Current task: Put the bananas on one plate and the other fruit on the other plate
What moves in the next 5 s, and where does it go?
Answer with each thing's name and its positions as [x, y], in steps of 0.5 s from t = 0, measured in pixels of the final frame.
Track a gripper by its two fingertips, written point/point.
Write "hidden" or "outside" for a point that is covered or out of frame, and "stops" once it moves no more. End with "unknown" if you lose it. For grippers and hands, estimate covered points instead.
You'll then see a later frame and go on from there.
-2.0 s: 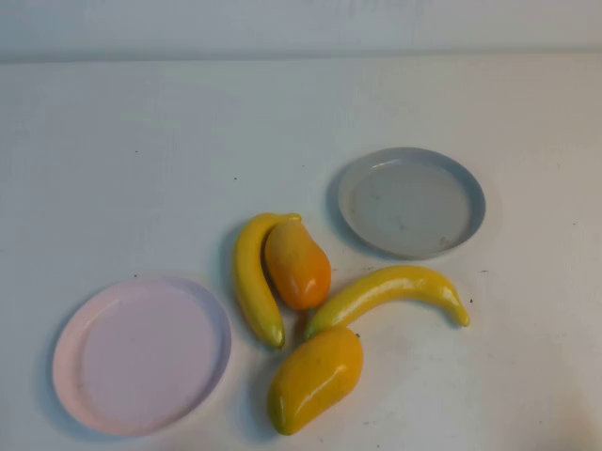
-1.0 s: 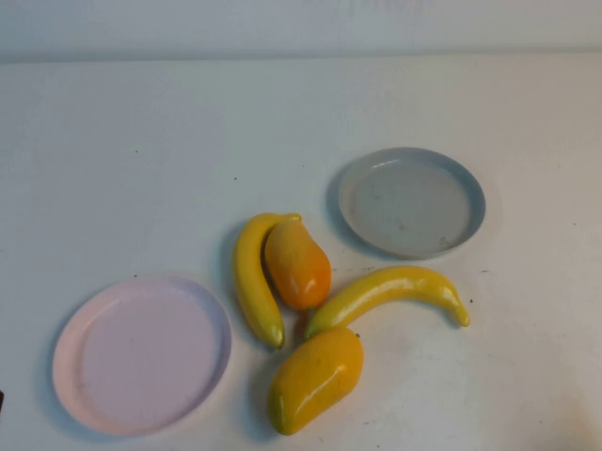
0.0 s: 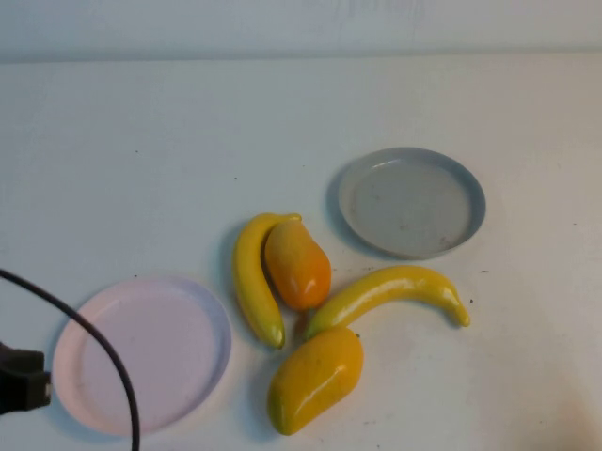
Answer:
yellow mango with green tip: [315, 380] [315, 380] [315, 380] [315, 380] [315, 380] [309, 380] [332, 362] [206, 303] [171, 320] [172, 333] [162, 343]
robot's left gripper: [31, 372]/[31, 372] [184, 348]/[184, 348] [309, 359]/[309, 359] [287, 334]/[336, 375] [289, 336]/[337, 383] [289, 348]/[333, 394] [319, 333]/[357, 369] [192, 276]/[234, 303] [139, 302]/[183, 322] [140, 302]/[190, 324] [163, 287]/[217, 302]

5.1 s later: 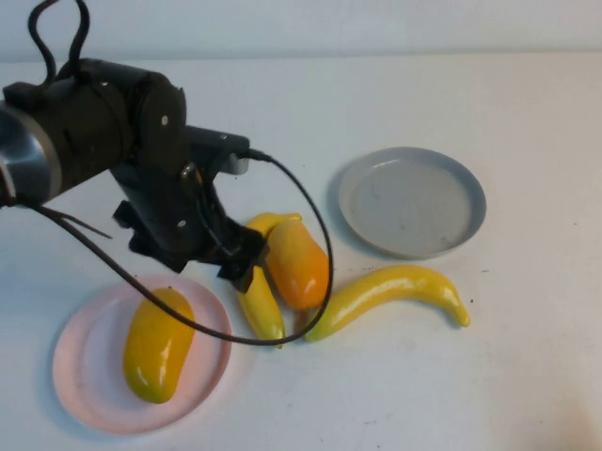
orange mango: [297, 265] [297, 265] [297, 265] [297, 272] [295, 269] [296, 190] [122, 276] [74, 327] [79, 349] [87, 352] [92, 352]
robot's left gripper: [186, 267]/[239, 282] [283, 235]/[338, 241] [273, 247]/[326, 253] [274, 259]/[326, 266] [281, 253]/[325, 265] [276, 165]/[324, 184] [106, 239]/[164, 262] [28, 314]/[90, 316] [60, 328]/[115, 332] [53, 334]/[120, 341] [46, 295]/[74, 298]

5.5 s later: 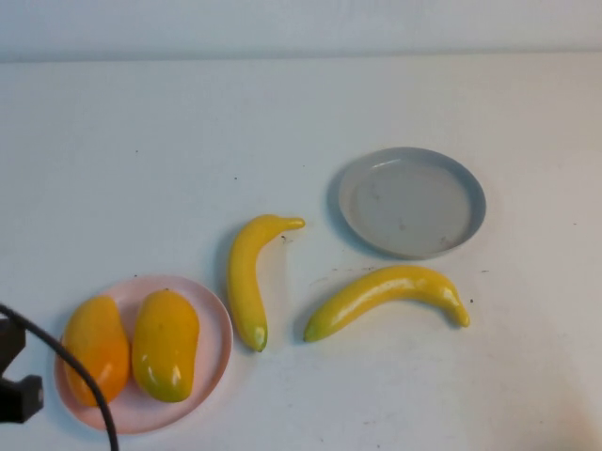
robot's left gripper: [13, 338]/[13, 338] [19, 347]/[19, 347] outside outside outside stops
robot's right gripper: outside outside outside outside outside outside outside outside outside outside [434, 329]/[435, 328]

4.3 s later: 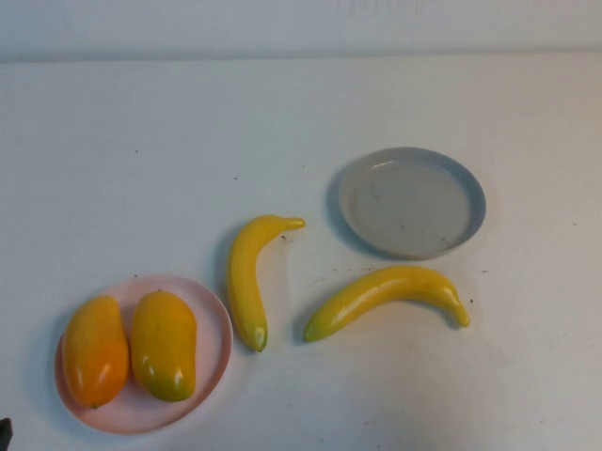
yellow banana: [387, 293] [387, 293] [387, 293] [387, 293] [387, 299] [371, 239] [385, 189] [423, 172] [430, 183] [435, 192] [435, 195]
robot's right gripper: outside [504, 313]/[504, 313] [395, 335]/[396, 311] [379, 320]/[375, 279] [383, 311]/[377, 272] [385, 305]/[383, 278] [376, 171]/[399, 156] [422, 183]/[444, 173] [426, 195]/[450, 186] [423, 173]/[464, 161] [274, 243]/[320, 232]

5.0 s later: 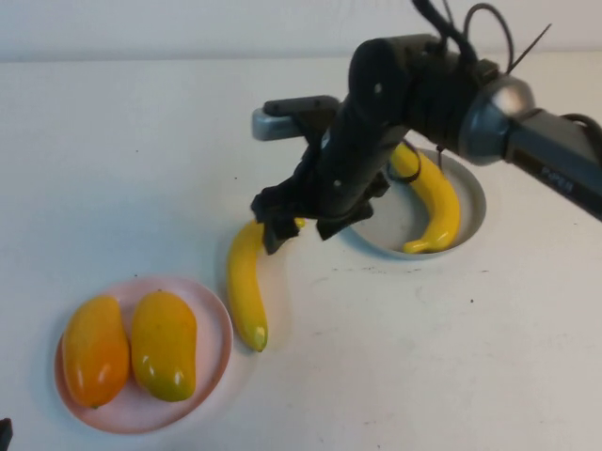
yellow banana: [248, 276] [248, 276] [256, 276] [307, 241] [357, 205] [384, 186] stops
robot's right gripper: [274, 243]/[320, 232] [217, 276]/[263, 269] [236, 287]/[267, 281] [277, 238]/[302, 231] [371, 183]/[396, 179] [369, 196]/[399, 191] [388, 198]/[406, 193] [547, 317]/[548, 316] [583, 322]/[584, 322] outside outside

